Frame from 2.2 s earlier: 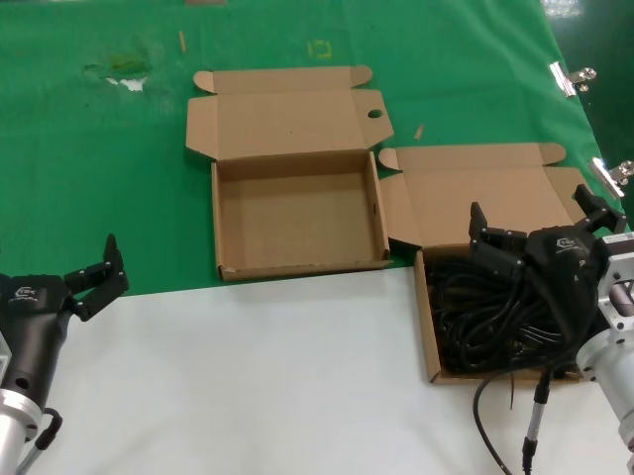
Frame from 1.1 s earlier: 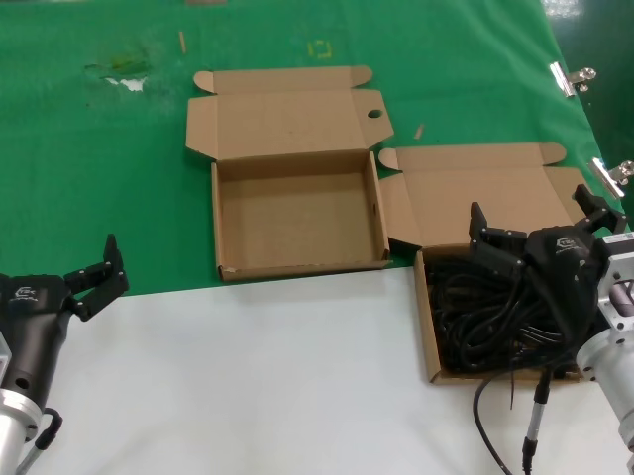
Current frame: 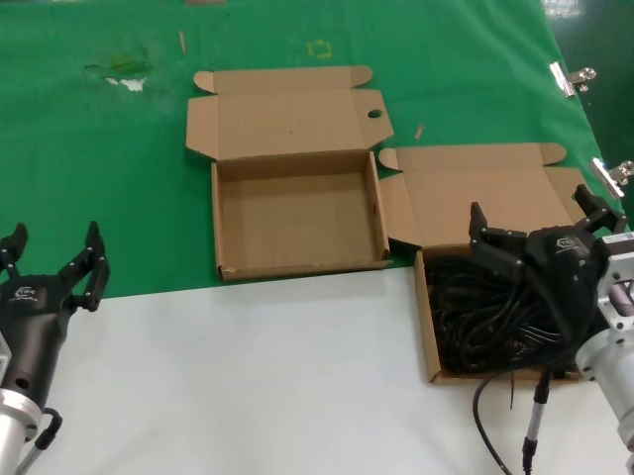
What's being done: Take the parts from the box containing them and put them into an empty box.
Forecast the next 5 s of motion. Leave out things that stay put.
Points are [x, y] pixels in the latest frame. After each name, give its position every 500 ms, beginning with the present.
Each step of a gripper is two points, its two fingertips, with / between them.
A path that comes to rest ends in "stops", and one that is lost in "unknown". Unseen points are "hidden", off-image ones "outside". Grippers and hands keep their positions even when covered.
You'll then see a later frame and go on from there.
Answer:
bundled black power cable: [506, 316] [506, 316] [506, 316] [506, 316] [506, 316] [506, 316] [506, 316] [506, 315] [506, 314] [505, 313] [489, 302]
robot's left gripper: [16, 227]/[95, 227] [40, 222]/[75, 222] [53, 220]/[63, 220] stops
robot's right gripper: [472, 206]/[573, 188] [452, 208]/[550, 181] [449, 248]/[532, 199] [476, 306]/[523, 220] [531, 340]/[508, 242] [556, 335]/[504, 256] [551, 346]/[496, 274] [537, 340]/[493, 281] [522, 337]/[499, 307] [519, 328]/[509, 314] [514, 300]/[509, 291]

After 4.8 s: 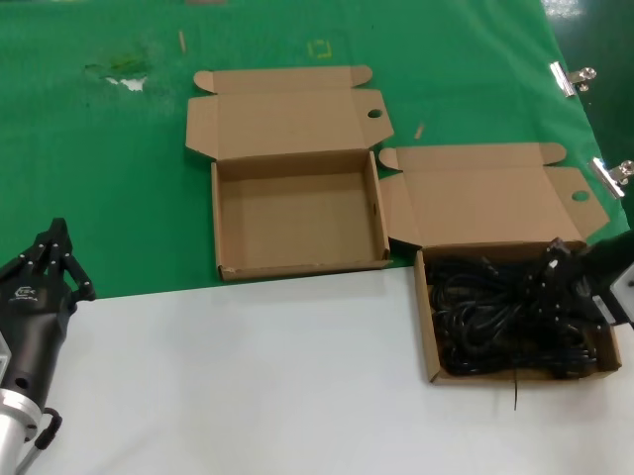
bundled black power cable: [505, 312] [464, 289] [403, 244] [345, 212] [311, 202] [301, 204] [296, 211] [293, 217] stops
robot's right gripper: [517, 312]/[511, 303] [483, 297]/[479, 287] [408, 251]/[406, 241] [345, 214]/[342, 205] [311, 208]/[308, 199] [299, 205]/[296, 197] [297, 212]/[293, 202] [292, 218]/[286, 196] [290, 206]/[292, 150] [325, 183]/[349, 101] [324, 188]/[355, 100]

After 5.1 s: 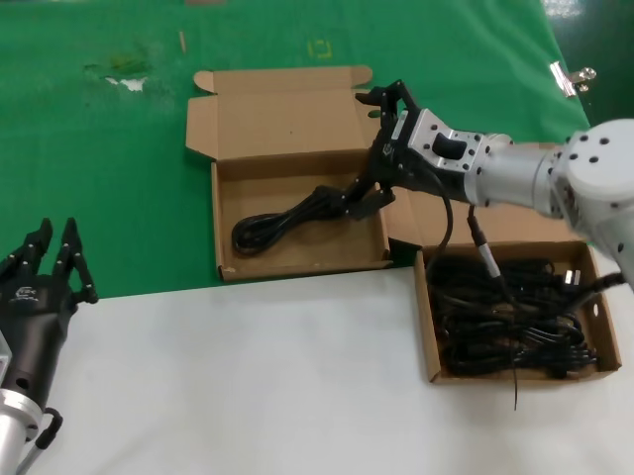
robot's left gripper: [50, 220]/[66, 220] [33, 223]/[81, 223] [9, 230]/[100, 230] outside/[108, 234] stops
robot's right gripper: [322, 190]/[356, 102] [321, 191]/[373, 112] [340, 192]/[409, 127] [380, 194]/[464, 147] [438, 202]/[534, 174] [470, 207]/[570, 190] stops

